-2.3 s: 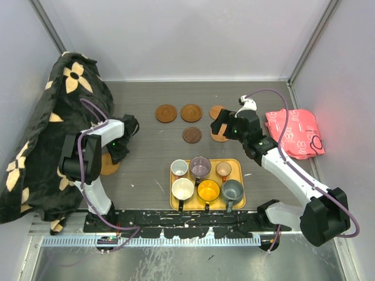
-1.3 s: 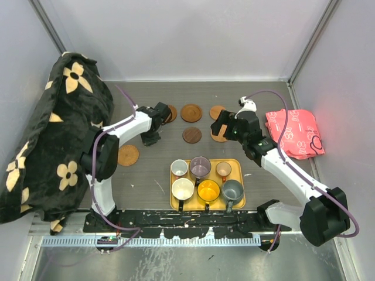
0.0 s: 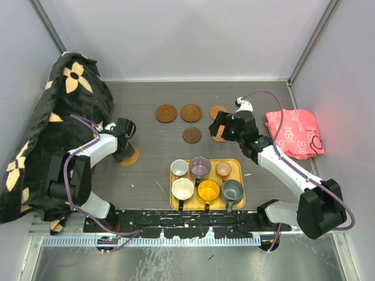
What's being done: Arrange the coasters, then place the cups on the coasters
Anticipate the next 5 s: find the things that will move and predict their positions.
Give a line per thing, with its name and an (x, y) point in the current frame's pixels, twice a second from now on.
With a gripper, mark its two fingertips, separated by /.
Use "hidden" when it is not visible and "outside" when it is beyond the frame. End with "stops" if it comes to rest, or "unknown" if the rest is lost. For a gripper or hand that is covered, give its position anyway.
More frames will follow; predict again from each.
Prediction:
woven tan coaster: (128, 155) (134, 148) (149, 139) (159, 135) (163, 135) (166, 135) (168, 135) (168, 135) (167, 135) (166, 136) (164, 137)
robot's left gripper: (123, 160)/(129, 156) (130, 152)/(135, 149) (145, 143)/(150, 140) (155, 139)/(160, 137) (160, 139)/(165, 137) (161, 139)/(166, 137) (163, 140)/(168, 138) (161, 140)/(167, 138) (161, 140)/(166, 138) (159, 141)/(164, 139) (158, 141)/(163, 139)

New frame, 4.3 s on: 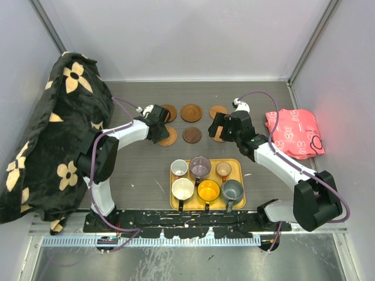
robot's left gripper: (160, 140)/(165, 138) (159, 141)/(164, 139) (157, 142)/(163, 140) (156, 143)/(161, 141) (156, 141)/(162, 139) (157, 141)/(163, 140) (158, 141)/(164, 140) (160, 140)/(166, 139) (160, 140)/(166, 139) (157, 134)/(166, 132) (148, 128)/(163, 124)

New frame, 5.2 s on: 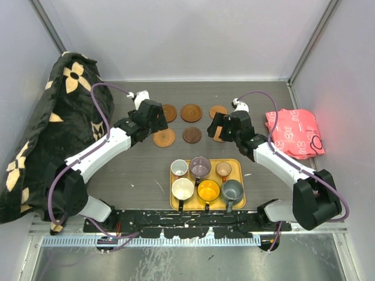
robot's left gripper: (146, 127)/(164, 123) (144, 128)/(164, 124) (142, 136)/(162, 130) (137, 138)/(157, 132) (137, 141)/(157, 134) (137, 141)/(157, 135) stops
robot's right gripper: (209, 129)/(227, 132) (211, 128)/(229, 131) (208, 144)/(228, 144) (207, 162)/(228, 161) (203, 170)/(225, 169) (208, 176)/(229, 176) (214, 180)/(232, 180) (217, 182)/(233, 182) (219, 181)/(234, 182) (211, 179)/(225, 178) (207, 183)/(220, 182)

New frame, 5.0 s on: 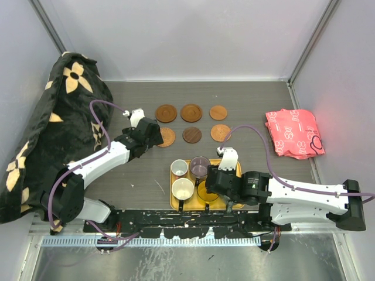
robot's right gripper: (207, 183)/(220, 182) (206, 190)/(218, 188) (217, 196)/(229, 194) (223, 199)/(235, 198) (226, 204)/(236, 203) (227, 206)/(236, 206) (228, 205)/(236, 205) (228, 205)/(236, 205) (226, 205)/(234, 205) stops

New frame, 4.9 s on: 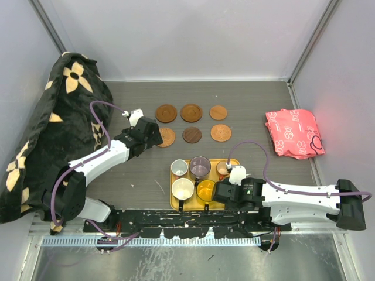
grey-green mug: (230, 188) hidden hidden hidden (227, 163) (224, 154) hidden (220, 108) stops
robot's right gripper: (228, 205)/(232, 205) (227, 202)/(231, 202) (228, 200)/(233, 200) (228, 194)/(233, 194) (228, 180)/(233, 180) (222, 158)/(227, 158) (220, 131)/(224, 131) (219, 123)/(223, 122) (218, 118)/(222, 117) stops

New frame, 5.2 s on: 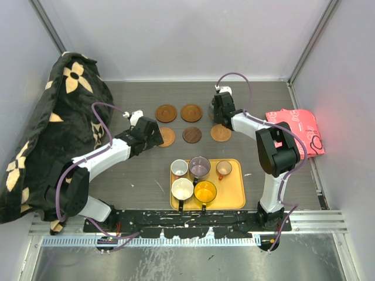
robot's right gripper: (217, 117)/(221, 117) (217, 117)/(221, 117) (217, 117)/(221, 116) (217, 115)/(223, 115) (215, 115)/(224, 115) (217, 122)/(227, 123) (214, 151)/(224, 151) (218, 170)/(225, 171) (218, 173)/(225, 174) (220, 177)/(227, 178) (222, 176)/(225, 177)

